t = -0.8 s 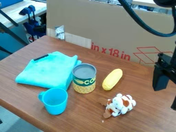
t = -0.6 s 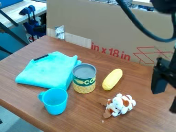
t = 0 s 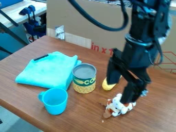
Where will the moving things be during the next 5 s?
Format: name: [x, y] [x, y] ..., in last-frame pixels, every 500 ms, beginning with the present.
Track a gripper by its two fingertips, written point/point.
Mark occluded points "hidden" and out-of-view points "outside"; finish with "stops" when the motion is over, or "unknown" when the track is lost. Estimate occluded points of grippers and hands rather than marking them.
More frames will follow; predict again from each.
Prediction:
blue plastic cup: [54, 101] [54, 101] [54, 101] [54, 101] [54, 101] [54, 101] [54, 101] [78, 88] [126, 84] [145, 88] [144, 90]
toy can of corn: [84, 78] [84, 78] [84, 78] [84, 78] [84, 78] [84, 78] [84, 78] [85, 78] [91, 75] [95, 74] [95, 74]
black robot gripper: [112, 83]/[127, 103] [76, 82]/[90, 100] [68, 85]/[82, 101] [60, 88]/[75, 102] [57, 92]/[71, 106] [58, 99]/[70, 110] [60, 101]/[67, 106] [83, 87]/[87, 90] [131, 84]/[134, 87] [150, 89]/[152, 92] [148, 93]/[151, 97]

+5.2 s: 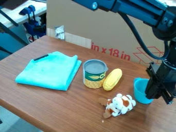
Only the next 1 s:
blue plastic cup: [144, 91] [142, 94] [142, 95]
black robot gripper: [148, 95]/[151, 98] [142, 83]/[151, 98] [117, 80]/[136, 101]

